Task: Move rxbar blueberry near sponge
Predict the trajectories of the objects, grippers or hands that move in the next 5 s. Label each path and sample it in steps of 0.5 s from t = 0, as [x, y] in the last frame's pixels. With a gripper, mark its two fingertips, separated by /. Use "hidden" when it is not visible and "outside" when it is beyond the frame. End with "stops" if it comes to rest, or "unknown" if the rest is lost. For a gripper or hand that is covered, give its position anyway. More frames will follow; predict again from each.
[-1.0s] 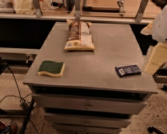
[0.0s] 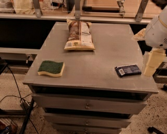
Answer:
dark blue rxbar blueberry: [128, 71] [128, 71] [128, 71] [128, 71] [128, 71] [129, 72] [129, 72] [130, 74] [133, 69] [127, 54] [110, 47]
robot gripper with yellow fingers: [132, 39]/[144, 78] [126, 45]/[142, 82] [125, 49]/[142, 84] [125, 52]/[142, 84] [124, 56]/[139, 83] [126, 63]/[133, 78] [126, 65]/[130, 76] [127, 67]/[131, 77] [130, 62]/[134, 73] [125, 47]/[129, 58] [108, 40]/[112, 51]

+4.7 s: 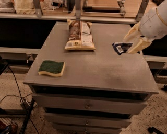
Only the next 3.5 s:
dark blue rxbar blueberry: [126, 48] [103, 46] [80, 43] [64, 43] [63, 51] [62, 58] [62, 60] [61, 60]
robot gripper with yellow fingers: [123, 42]/[127, 53] [100, 39]/[105, 50] [77, 35]/[83, 47] [60, 35]/[67, 49] [55, 39]/[65, 59] [49, 43]/[64, 70] [52, 41]/[69, 76] [57, 38]/[74, 79]

